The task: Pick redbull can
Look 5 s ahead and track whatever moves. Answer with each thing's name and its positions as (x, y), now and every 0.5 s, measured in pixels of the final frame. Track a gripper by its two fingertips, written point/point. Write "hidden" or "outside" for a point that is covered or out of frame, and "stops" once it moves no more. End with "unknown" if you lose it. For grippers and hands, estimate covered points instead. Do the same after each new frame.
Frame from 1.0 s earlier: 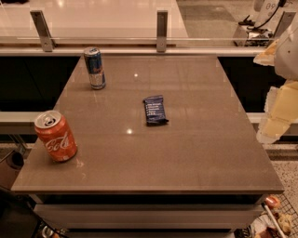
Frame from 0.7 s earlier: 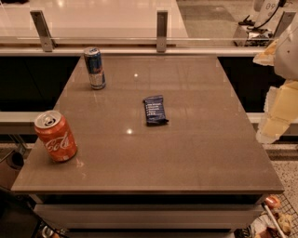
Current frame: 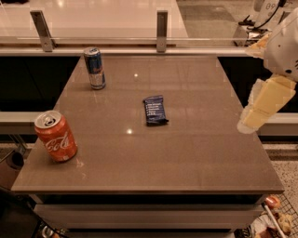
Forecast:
robot gripper with yellow fingers: (243, 129)/(246, 51) (209, 121)/(222, 49) (179, 112)/(198, 51) (155, 104)/(184, 51) (132, 97)/(170, 52) (129, 93)/(169, 48) (123, 88)/(163, 46) (114, 81)/(153, 45) (103, 77)/(141, 46) (94, 74)/(129, 45) (86, 72)/(120, 45)

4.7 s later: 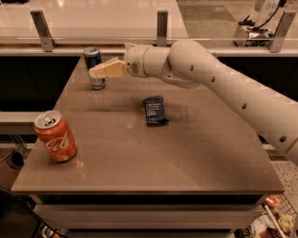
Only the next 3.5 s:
blue and silver Red Bull can: (95, 68) (95, 68) (95, 68) (95, 68) (95, 67) (94, 67) (94, 64) (94, 61)
robot gripper with yellow fingers: (91, 73)/(125, 45) (84, 71)/(117, 45) (80, 69)/(109, 48) (78, 67)/(100, 52) (78, 64)/(87, 57) (79, 63)/(84, 57) (79, 61)/(84, 55) (79, 58)/(84, 53)

